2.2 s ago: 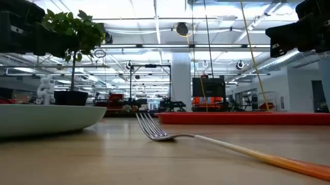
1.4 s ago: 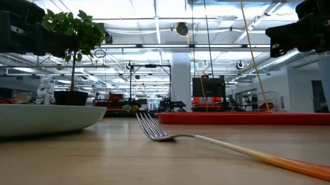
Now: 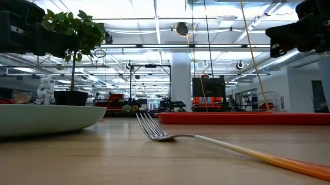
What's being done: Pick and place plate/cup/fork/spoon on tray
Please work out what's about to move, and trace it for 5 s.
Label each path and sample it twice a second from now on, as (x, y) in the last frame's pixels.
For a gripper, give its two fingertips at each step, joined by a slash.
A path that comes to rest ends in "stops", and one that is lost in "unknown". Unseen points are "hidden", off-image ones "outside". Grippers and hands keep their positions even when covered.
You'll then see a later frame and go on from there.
robot's left gripper: (79, 41)/(77, 40) (79, 41)/(77, 40) (79, 41)/(77, 40) (79, 41)/(77, 40) (79, 39)/(77, 38) (79, 39)/(77, 38) (81, 32)/(79, 31) outside outside outside outside
robot's right gripper: (268, 36)/(268, 36) (268, 36)/(268, 36) (268, 36)/(268, 36) (268, 36)/(268, 36) (272, 1)/(271, 1) outside outside outside outside outside outside

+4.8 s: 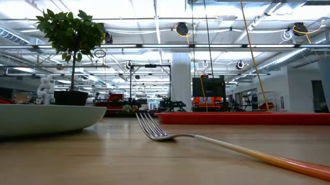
light blue cup: (327, 85) (327, 85) (327, 85) (325, 86) (286, 52) (249, 28) (225, 46) (221, 52) (225, 49) (233, 38) (233, 34)
robot's right gripper: outside outside outside outside outside (258, 2)/(258, 2) (239, 29)/(239, 29) (239, 28)/(239, 28) (245, 24)/(245, 24) outside outside

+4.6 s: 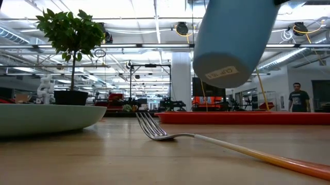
light blue cup: (235, 35) (233, 33) (230, 32) (224, 21) (215, 18) (215, 17) (213, 12) (210, 8) (208, 10) (206, 16) (195, 38)
robot's left gripper: outside outside (207, 7)/(203, 6) (201, 10)/(207, 4) (203, 20)/(212, 8) (207, 23)/(214, 17) (217, 11)/(223, 1) (217, 11)/(221, 5) (212, 15)/(219, 10) (209, 23)/(215, 17) (189, 47)/(196, 43)
robot's right gripper: outside outside (255, 26)/(255, 26) (244, 5)/(244, 5) outside (223, 3)/(223, 3) outside outside outside outside outside

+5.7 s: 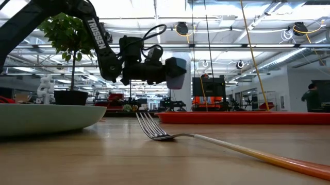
light blue cup: (176, 73) (178, 72) (182, 71) (183, 72) (184, 72) (185, 72) (184, 74) (186, 76) (192, 70) (195, 57) (195, 40)
robot's left gripper: (176, 75)/(187, 71) (179, 74)/(190, 69) (183, 72)/(195, 68) (184, 74)/(195, 71) (187, 71)/(198, 71) (185, 72)/(198, 69) (185, 71)/(197, 70) (187, 73)/(197, 73) (190, 68)/(199, 66) (195, 63)/(202, 58) (194, 40)/(199, 29)
robot's right gripper: outside (218, 2)/outside (191, 43)/(194, 41) (190, 57)/(191, 55) (190, 58)/(190, 58) (194, 60)/(194, 60) (198, 65)/(198, 65) (199, 67)/(199, 67) (197, 52)/(197, 52) (217, 37)/(218, 38) (211, 50)/(212, 55)

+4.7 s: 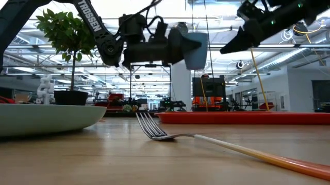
light blue cup: (195, 50) (195, 35) (197, 33) (200, 33) (213, 41) (213, 69) (204, 69) (204, 69) (204, 69) (206, 67) (198, 65)
robot's left gripper: (194, 51)/(201, 43) (195, 36)/(200, 26) (197, 34)/(201, 23) (197, 37)/(202, 26) (189, 52)/(196, 48) (185, 36)/(186, 39) (192, 56)/(192, 63) (194, 59)/(194, 66) (194, 61)/(194, 63) (193, 64)/(193, 65) (187, 56)/(187, 56)
robot's right gripper: (221, 51)/(222, 52) (205, 48)/(207, 55) (195, 43)/(197, 49) (198, 41)/(199, 48) (216, 53)/(219, 57) (219, 79)/(221, 81) (212, 80)/(212, 82) (212, 80)/(212, 82) (212, 80)/(212, 82) (214, 69)/(213, 72) (238, 60)/(237, 62)

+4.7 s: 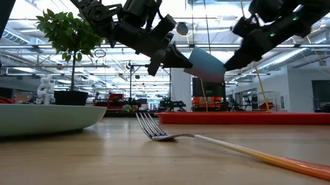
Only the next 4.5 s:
light blue cup: (206, 66) (193, 63) (179, 73) (174, 93) (170, 94) (169, 99) (171, 101) (172, 101) stops
robot's left gripper: (192, 65)/(192, 65) (184, 50)/(184, 50) (173, 71)/(173, 71) (169, 96)/(169, 96) (171, 75)/(171, 75) (165, 91)/(164, 91) (168, 91)/(167, 92) (174, 89)/(172, 90) (167, 81)/(164, 84) (158, 69)/(155, 70)
robot's right gripper: (225, 65)/(223, 69) (239, 51)/(240, 54) (239, 44)/(240, 48) (239, 45)/(239, 47) (237, 40)/(238, 43) (237, 39)/(238, 43) (237, 41)/(238, 44) (238, 42)/(239, 45) (238, 42)/(239, 46) (240, 46)/(241, 50)

